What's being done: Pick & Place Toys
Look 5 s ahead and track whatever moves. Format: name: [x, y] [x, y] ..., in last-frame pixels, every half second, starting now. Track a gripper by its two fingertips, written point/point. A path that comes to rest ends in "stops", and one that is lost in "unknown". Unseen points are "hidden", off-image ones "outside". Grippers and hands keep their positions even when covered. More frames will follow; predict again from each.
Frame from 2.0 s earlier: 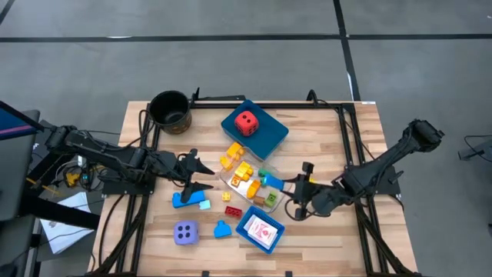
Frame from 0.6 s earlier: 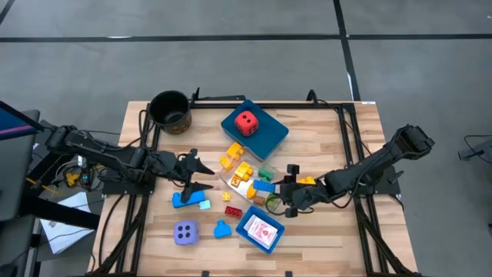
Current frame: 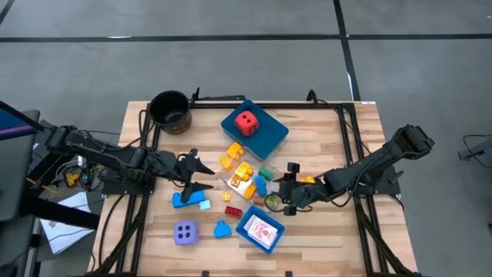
long blue block: [188, 199] [188, 199] [188, 199] [188, 199] [188, 197] [186, 194] [185, 191] [192, 189] [197, 195] [200, 199] [203, 200]
robot's left gripper: [215, 174]/[214, 187] [215, 174]/[215, 186] [209, 177]/[210, 196] [198, 182]/[201, 197] [199, 185]/[201, 201] [197, 180]/[200, 196] [198, 179]/[201, 190] [205, 177]/[207, 189] [214, 183]/[212, 196] [214, 193]/[206, 207] [208, 195]/[200, 211]

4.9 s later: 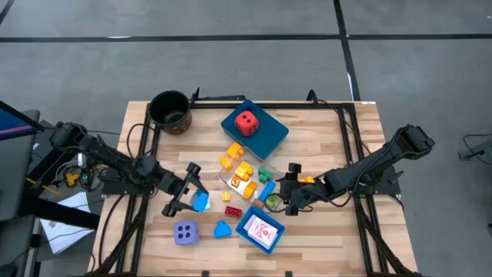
long blue block: [200, 200] [218, 199] [241, 198] [248, 201] [248, 199] [253, 192] [258, 186] [258, 185] [258, 185] [254, 175] [251, 174]
robot's left gripper: [207, 195]/[198, 211] [232, 194]/[224, 210] [259, 198]/[251, 212] [261, 202]/[252, 216] [262, 199]/[254, 213] [265, 189]/[258, 204] [267, 182]/[261, 196] [266, 182]/[261, 194] [266, 181]/[261, 195] [265, 175]/[261, 192] [252, 174]/[246, 195]

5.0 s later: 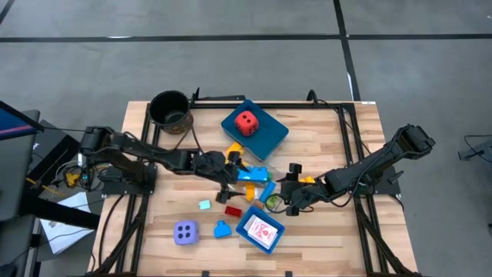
small light blue block: [204, 205] [204, 205] [204, 205] [204, 205] [204, 205] hidden hidden hidden hidden hidden [215, 203]
robot's left gripper: [252, 174]/[246, 195] [237, 189]/[229, 208] [225, 193]/[221, 210] [211, 203]/[209, 218] [210, 199]/[210, 214] [207, 196]/[209, 209] [205, 196]/[207, 210] [203, 197]/[204, 208] [204, 198]/[204, 204] [208, 195]/[209, 201] [217, 200]/[216, 208]

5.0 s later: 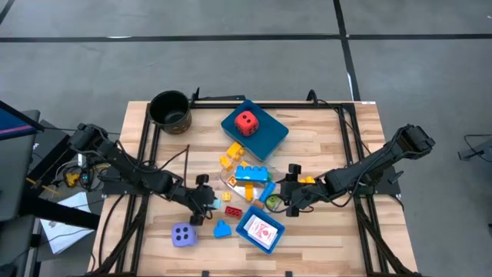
small light blue block: [215, 203] [224, 189] [231, 178] [231, 175] [231, 175] [231, 175] [231, 174] [234, 173] [237, 175] [234, 177] [232, 180]
robot's left gripper: [217, 200]/[216, 208] [229, 191]/[229, 199] [232, 171]/[234, 178] [231, 172]/[233, 179] [231, 172]/[232, 180] [231, 172]/[232, 179] [231, 171]/[233, 178] [235, 171]/[237, 178] stops

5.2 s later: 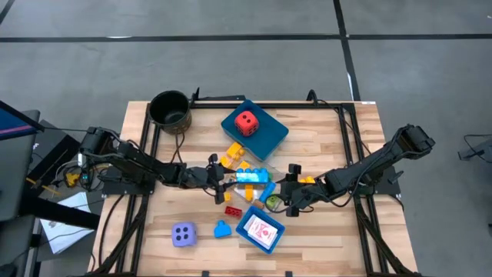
robot's left gripper: [237, 173]/[238, 182] [220, 190]/[219, 200] [207, 195]/[207, 204] [208, 192]/[208, 201] [212, 190]/[212, 202] [219, 187]/[220, 200] [222, 190]/[222, 202] [226, 192]/[227, 205] stops

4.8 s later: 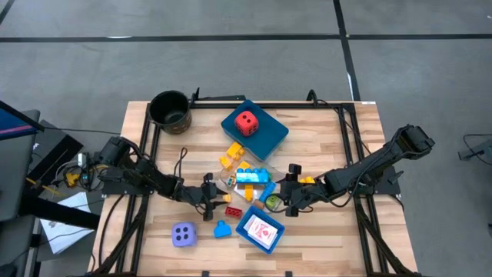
small yellow block: [227, 198] [226, 200] [225, 202] [228, 196] [232, 185] [233, 178] [234, 178] [241, 187] stops
robot's left gripper: [227, 195]/[227, 202] [227, 196]/[227, 203] [227, 197]/[227, 204] [224, 201]/[223, 209] [232, 183]/[234, 190] [232, 175]/[235, 182] [232, 175]/[236, 182] [231, 173]/[236, 184] [231, 172]/[237, 185] [227, 211]/[223, 224] [228, 208]/[226, 218]

